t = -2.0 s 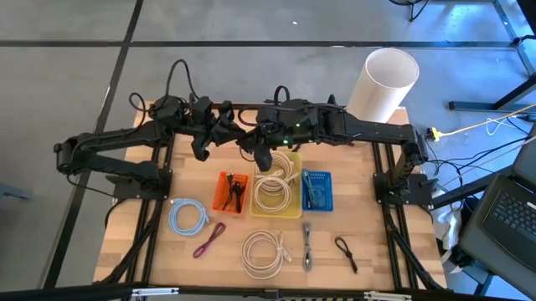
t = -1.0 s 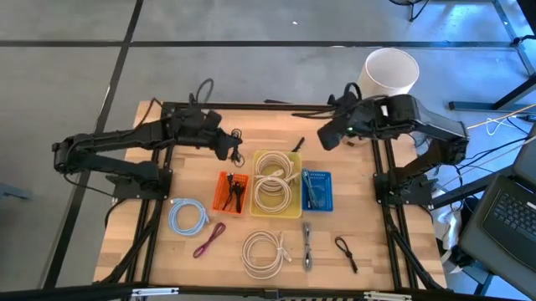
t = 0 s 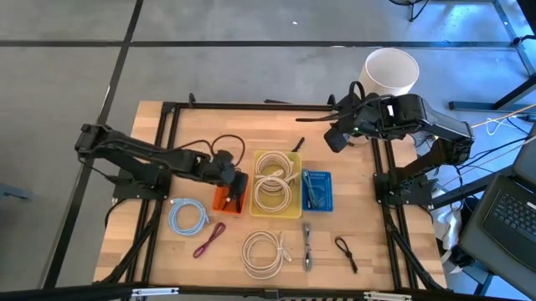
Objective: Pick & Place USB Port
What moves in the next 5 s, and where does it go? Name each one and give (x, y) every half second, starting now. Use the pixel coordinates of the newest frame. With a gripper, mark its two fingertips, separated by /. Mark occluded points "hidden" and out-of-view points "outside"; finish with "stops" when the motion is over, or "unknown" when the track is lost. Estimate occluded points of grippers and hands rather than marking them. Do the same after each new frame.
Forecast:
black looped cable: (230, 186) (230, 193) (231, 199) (234, 200) stops
robot's left gripper: (239, 180)/(240, 180) (240, 187)/(240, 187) (242, 187)/(242, 188) (242, 189)/(249, 191) (240, 174)/(247, 178) (232, 203)/(233, 210) (247, 225)/(243, 235) (258, 229)/(252, 237) (271, 231)/(267, 241) (268, 228)/(266, 238) (268, 231)/(267, 235)

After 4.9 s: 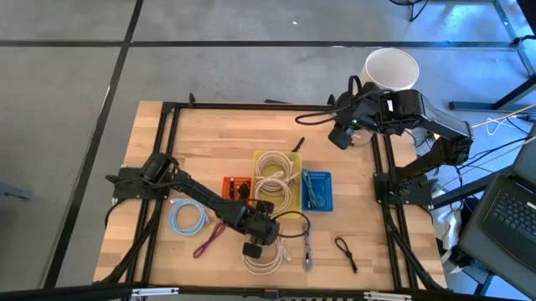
white coiled cable: (264, 251) (267, 256) (269, 253) (271, 228) (276, 190) (277, 176) stops
robot's left gripper: (269, 230)/(267, 236) (267, 236)/(267, 236) (271, 234)/(271, 234) (270, 211)/(270, 211) (276, 166)/(276, 166) (278, 154)/(278, 154) (278, 160)/(278, 160) (273, 164)/(273, 164) (277, 159)/(276, 166) (293, 129)/(296, 139) (293, 112)/(299, 119)

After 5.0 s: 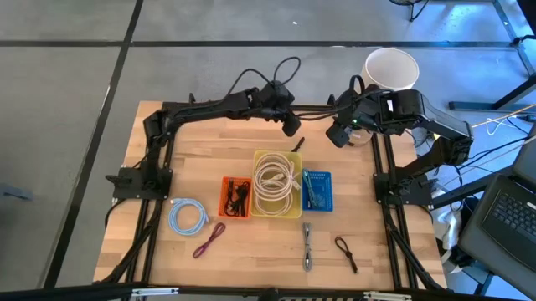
small dark bundled cable: (297, 146) (297, 146) (297, 146) (297, 146) (297, 146) (297, 146) (296, 144) (287, 136) (279, 128) (273, 122) (274, 123)
robot's left gripper: (293, 112)/(299, 119) (282, 92)/(287, 99) (208, 78)/(214, 83) (187, 95)/(192, 101) (183, 95)/(187, 102) (183, 98)/(188, 105) (183, 100)/(187, 107) (182, 103)/(187, 109) (192, 104)/(196, 110) (246, 115)/(248, 122) (273, 124)/(273, 131)
robot's right gripper: (334, 117)/(345, 106) (332, 117)/(343, 107) (294, 123)/(304, 116) (293, 130)/(305, 125) (292, 143)/(303, 144) (293, 146)/(303, 148) (296, 145)/(298, 145) (288, 130)/(288, 130) (274, 113)/(274, 113) (278, 118)/(278, 118) (280, 122)/(280, 122)

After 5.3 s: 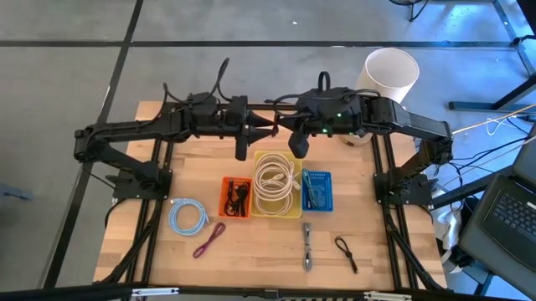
small dark bundled cable: (276, 125) (276, 124) (279, 124) (257, 127) (234, 145) hidden hidden hidden hidden (243, 188) (243, 188)
robot's left gripper: (274, 125)/(274, 132) (280, 125)/(280, 131) (280, 127)/(280, 129) (260, 132)/(260, 133) (235, 153)/(236, 154) (238, 187)/(239, 187) (236, 199)/(237, 200) (239, 194)/(240, 195) (234, 196)/(243, 201) (226, 198)/(233, 205) (203, 220)/(208, 229)
robot's right gripper: (279, 122)/(279, 122) (278, 122)/(278, 122) (280, 122)/(281, 121) (335, 110)/(342, 104) (351, 111)/(359, 106) (349, 119)/(356, 112) (353, 118)/(360, 111) stops

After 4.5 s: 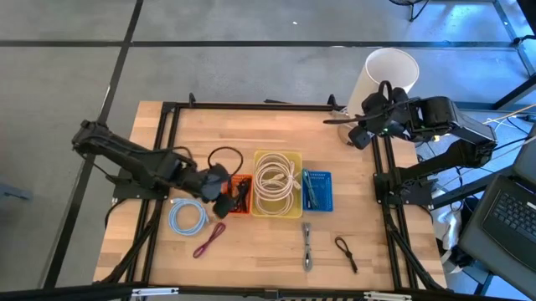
maroon bundled cable: (209, 240) (209, 240) (209, 240) (209, 240) (209, 240) (217, 228) (236, 198) (255, 168) (274, 144) (293, 126) (311, 109)
robot's left gripper: (226, 198)/(233, 205) (203, 220)/(208, 229) (194, 220)/(202, 228) (202, 231)/(208, 241) (207, 239)/(212, 249) (207, 239)/(212, 247) (212, 244)/(212, 245) (249, 180)/(249, 180) (281, 140)/(281, 141) (303, 127)/(303, 128) (314, 114)/(314, 115)
robot's right gripper: (356, 115)/(363, 109) (356, 115)/(363, 109) (356, 115)/(363, 109) (356, 115)/(363, 109) (356, 115)/(363, 109) (356, 115)/(363, 109) (356, 115)/(363, 109) (352, 113)/(359, 107) (332, 112)/(338, 106) (320, 110)/(325, 103) (308, 116)/(312, 108)

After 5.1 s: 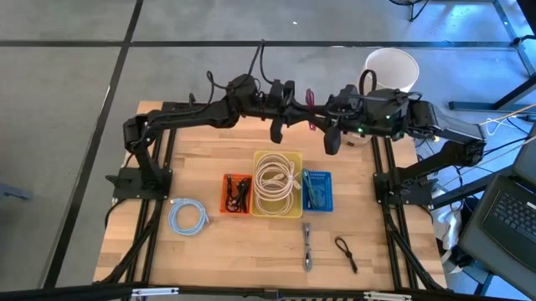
maroon bundled cable: (311, 110) (311, 110) (312, 112) (316, 117) (329, 122) (343, 127) (351, 139) (340, 179) (328, 186) (319, 186) (318, 187)
robot's left gripper: (315, 115)/(315, 116) (315, 119)/(314, 119) (314, 119)/(314, 120) (315, 122)/(315, 123) (316, 118)/(314, 124) (296, 120)/(293, 130) (232, 102)/(240, 113) (198, 104)/(209, 114) (203, 113)/(213, 121) (203, 110)/(214, 119) (202, 108)/(213, 117)
robot's right gripper: (307, 116)/(311, 108) (306, 115)/(309, 110) (311, 115)/(317, 105) (305, 111)/(308, 107) (310, 107)/(311, 106) (347, 100)/(348, 99) (345, 133)/(346, 132) (336, 172)/(337, 171) (323, 182)/(324, 181) (316, 180)/(316, 180) (313, 183)/(314, 183)

